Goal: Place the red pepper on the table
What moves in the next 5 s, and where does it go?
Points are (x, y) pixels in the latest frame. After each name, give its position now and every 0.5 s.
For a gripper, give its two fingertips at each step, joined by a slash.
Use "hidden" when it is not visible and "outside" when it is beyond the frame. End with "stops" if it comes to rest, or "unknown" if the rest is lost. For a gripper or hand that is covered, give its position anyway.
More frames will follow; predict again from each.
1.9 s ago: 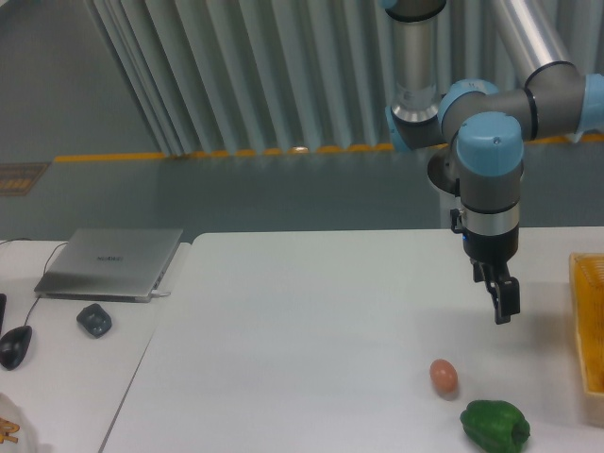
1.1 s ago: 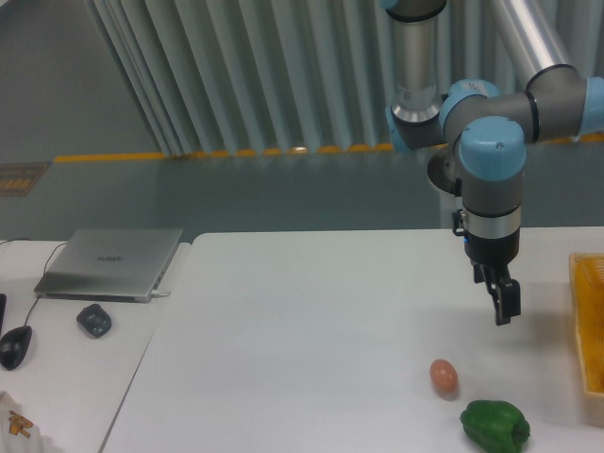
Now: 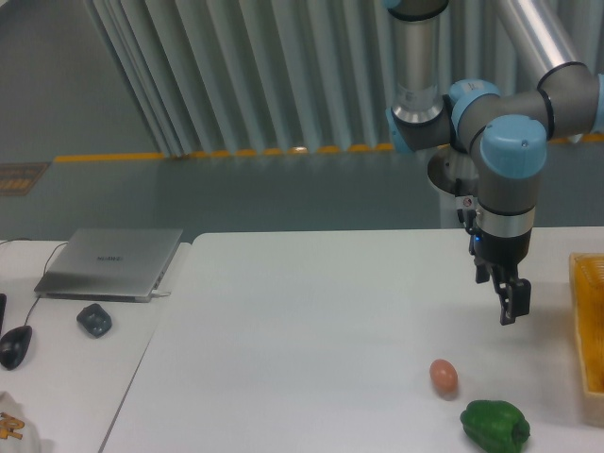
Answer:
gripper: (507, 320)/(483, 283) (512, 317)/(488, 280) (512, 317)/(488, 280) (513, 316)/(488, 280) (513, 317)/(489, 280) (513, 317)/(488, 280) (515, 316)/(491, 279) (519, 315)/(493, 279) (520, 314)/(493, 278) (527, 312)/(500, 276) (561, 307)/(537, 271)

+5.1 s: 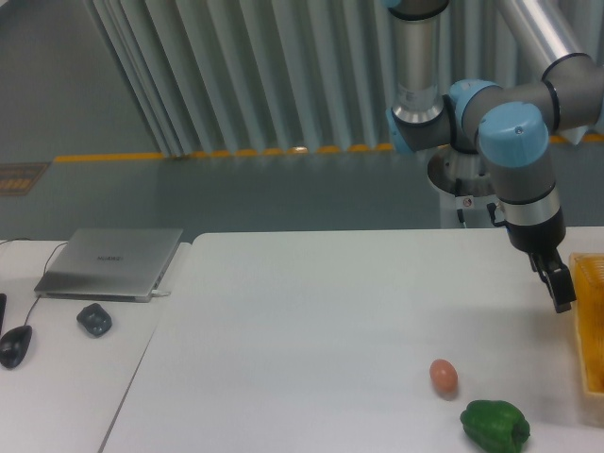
gripper: (564, 306)/(541, 269) outside/(577, 268) outside/(602, 271) outside outside outside outside outside outside outside outside

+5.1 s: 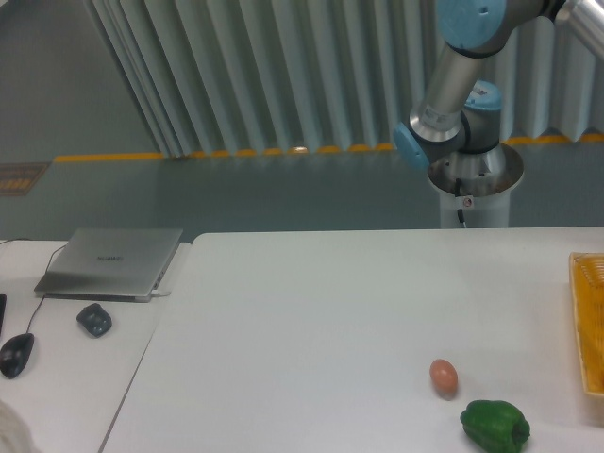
gripper: outside outside outside outside outside outside outside outside outside outside outside/(587, 290)

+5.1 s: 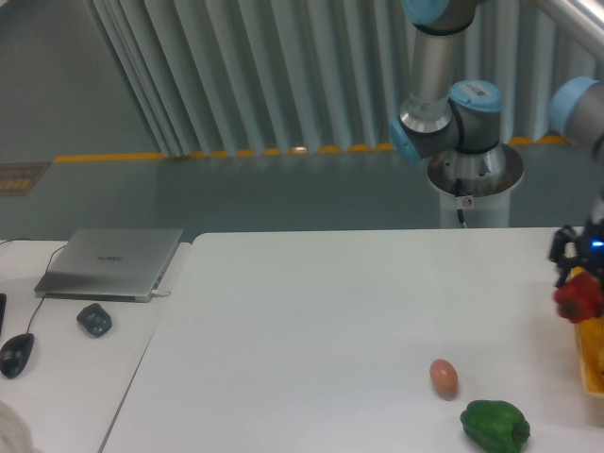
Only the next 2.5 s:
red pepper: (579, 297) (516, 314) (492, 334) (490, 341) (496, 340) (501, 339)
gripper: (601, 306)/(576, 290) (518, 318)/(497, 299) (511, 344)/(489, 328) (503, 351)/(480, 334) (513, 357)/(472, 327) (518, 348)/(478, 317)

